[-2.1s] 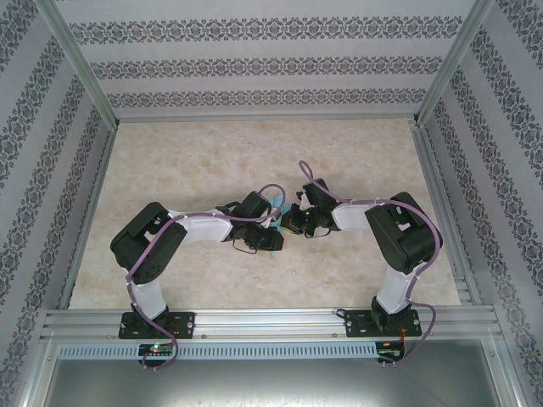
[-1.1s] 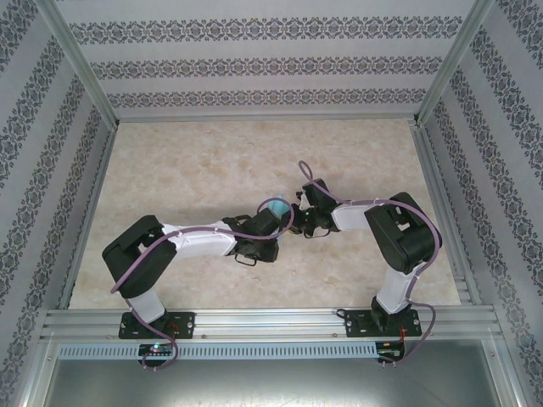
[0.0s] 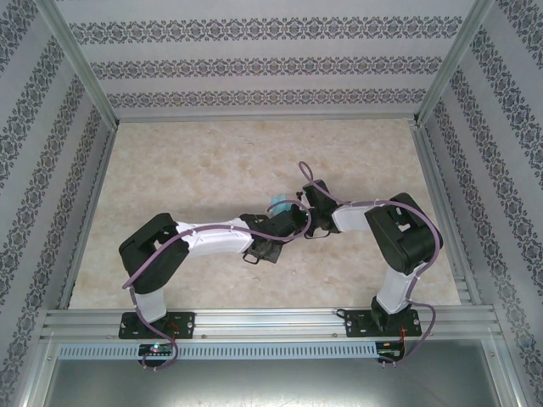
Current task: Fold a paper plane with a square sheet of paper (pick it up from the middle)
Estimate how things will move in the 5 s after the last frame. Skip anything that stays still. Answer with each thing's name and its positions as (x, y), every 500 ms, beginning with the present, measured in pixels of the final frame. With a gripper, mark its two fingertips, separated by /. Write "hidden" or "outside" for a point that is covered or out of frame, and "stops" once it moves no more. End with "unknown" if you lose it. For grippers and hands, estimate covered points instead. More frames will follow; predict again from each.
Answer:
robot's left gripper: (266, 250)/(266, 250) (264, 249)/(265, 250) (263, 248)/(266, 250) (260, 246)/(267, 250) (260, 236)/(266, 237) (265, 244)/(266, 244) (265, 245)/(267, 245) (264, 244)/(265, 244) (267, 247)/(269, 247) stops

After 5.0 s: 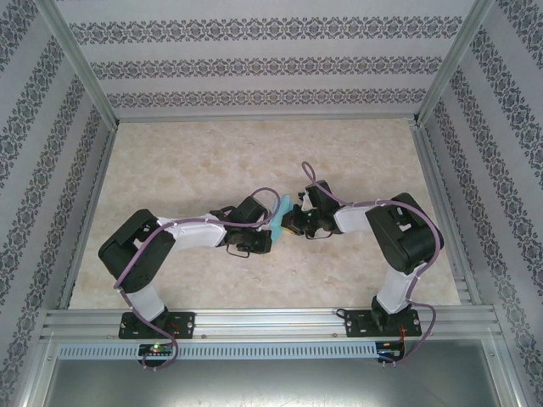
robot's left gripper: (267, 248)/(269, 248) (268, 248)/(269, 249) (268, 248)/(269, 249) (268, 248)/(269, 248) (268, 247)/(270, 248) (262, 255)/(264, 255) (262, 237)/(264, 237) (273, 231)/(274, 231) stops
robot's right gripper: (282, 226)/(283, 226) (282, 226)/(284, 228) (273, 235)/(274, 236) (277, 228)/(278, 228) (279, 227)/(279, 227) (280, 224)/(280, 224) (279, 222)/(279, 222) (278, 222)/(278, 222) (280, 221)/(280, 221) (279, 205)/(280, 206) (276, 206)/(277, 207)

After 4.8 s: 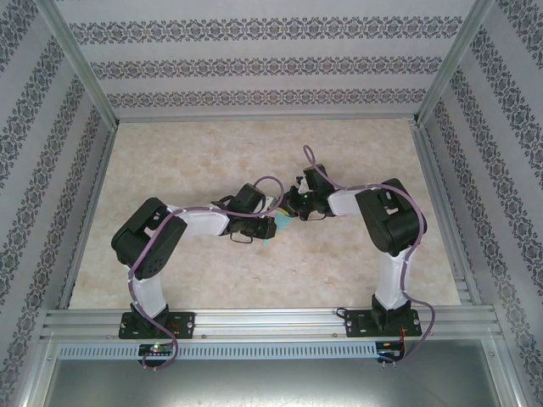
robot's left gripper: (273, 233)/(274, 233) (272, 233)/(274, 233) (272, 232)/(273, 232) (269, 235)/(271, 236) (272, 218)/(281, 220) (264, 227)/(276, 232) (264, 226)/(269, 228) (266, 227)/(267, 228) stops
robot's right gripper: (277, 207)/(277, 208) (281, 201)/(282, 202) (290, 186)/(290, 186) (302, 180)/(303, 180) (307, 195)/(315, 200) (308, 212)/(319, 219) (300, 218)/(310, 225) (285, 222)/(295, 230) (273, 224)/(283, 232) (268, 222)/(277, 229) (266, 224)/(272, 229)

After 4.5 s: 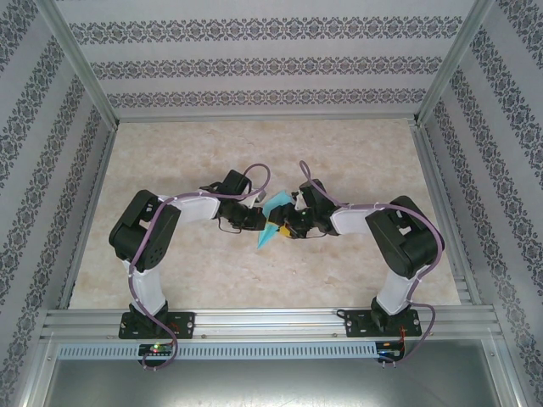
light blue paper plane: (274, 215) (273, 215) (273, 215) (272, 218) (271, 225) (271, 232) (262, 237) stops
robot's left gripper: (263, 227)/(265, 227) (263, 226)/(265, 226) (263, 224)/(264, 224) (260, 220)/(265, 218) (239, 233)/(248, 231) (233, 239)/(243, 237) (221, 240)/(232, 238) (216, 236)/(232, 233) (192, 212)/(220, 212) (160, 196)/(190, 195) (164, 192)/(192, 193)
robot's right gripper: (268, 222)/(277, 229) (266, 224)/(272, 229) (267, 226)/(269, 228) (277, 230)/(277, 230) (281, 244)/(283, 243) (271, 246)/(276, 245) (262, 250)/(265, 249) (256, 247)/(264, 245) (270, 217)/(289, 212) (316, 193)/(345, 189) (348, 179)/(378, 180)

